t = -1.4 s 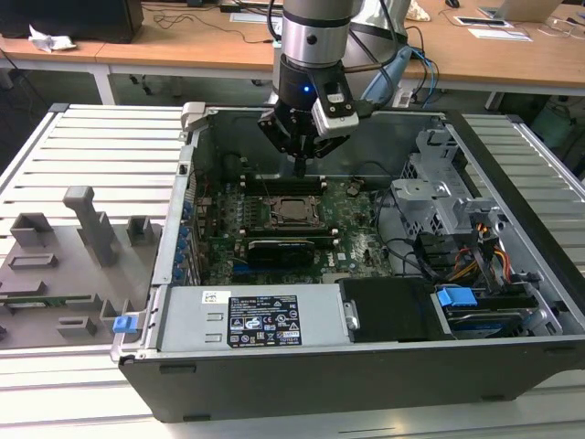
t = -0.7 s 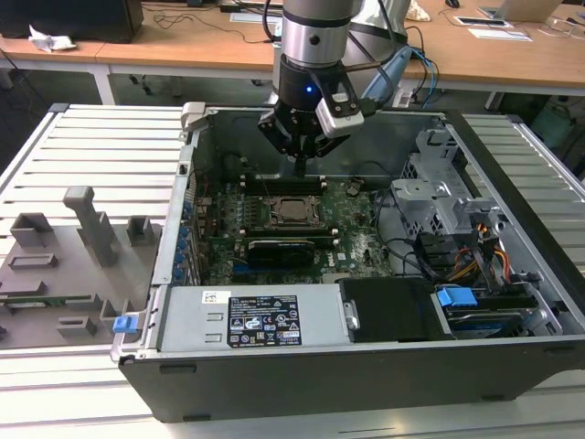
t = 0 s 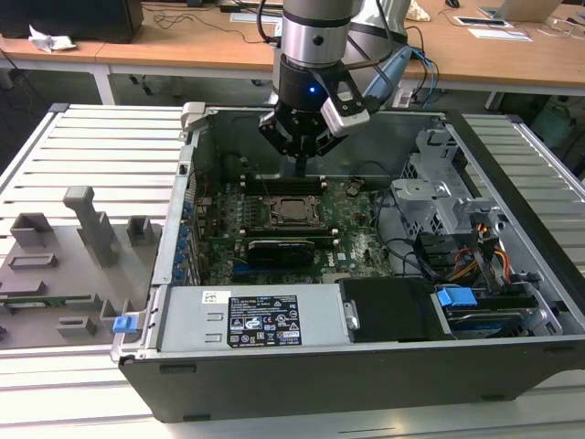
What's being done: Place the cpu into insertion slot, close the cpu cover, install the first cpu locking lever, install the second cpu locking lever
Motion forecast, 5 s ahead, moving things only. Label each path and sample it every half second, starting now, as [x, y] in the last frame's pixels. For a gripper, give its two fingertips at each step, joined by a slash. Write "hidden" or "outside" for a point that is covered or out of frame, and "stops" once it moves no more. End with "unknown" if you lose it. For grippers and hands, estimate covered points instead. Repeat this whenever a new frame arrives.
gripper: [299, 178]/[299, 178] [299, 178]/[299, 178] [297, 178]/[297, 178] [292, 178]/[292, 178] [289, 178]/[288, 178] [284, 178]/[284, 178] [278, 178]/[277, 178] [270, 179]/[270, 179] [266, 180]/[265, 180] stops

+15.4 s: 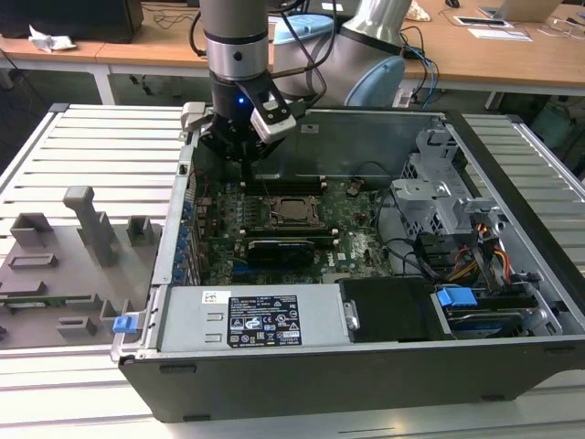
metal cpu locking lever: [265, 185] [265, 185] [265, 185] [265, 185] [266, 185] [266, 185] [268, 184] [274, 185] [286, 189] stops
gripper: [246, 181]/[246, 181] [247, 181]/[246, 181] [247, 181]/[247, 181] [249, 181]/[248, 181] [250, 179]/[250, 179] [255, 179]/[254, 179] [261, 179]/[260, 179] [264, 179]/[264, 179] [268, 179]/[268, 179] [271, 179]/[270, 179] [273, 179]/[273, 179]

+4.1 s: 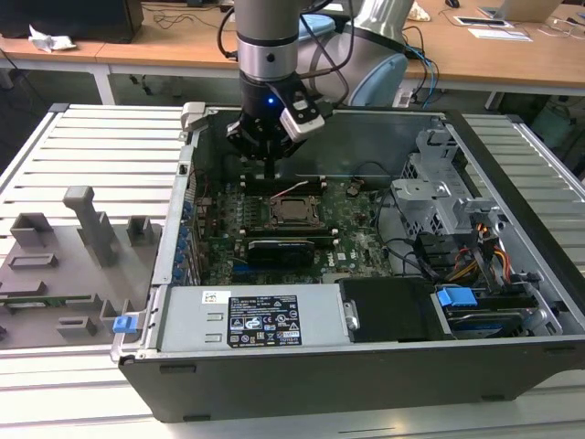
gripper: [268, 179]/[268, 179] [271, 179]/[271, 179] [273, 179]/[273, 179] [275, 179]/[274, 179] [276, 179]/[275, 179] [277, 179]/[277, 179] [279, 179]/[278, 179] [281, 177]/[281, 177] stops

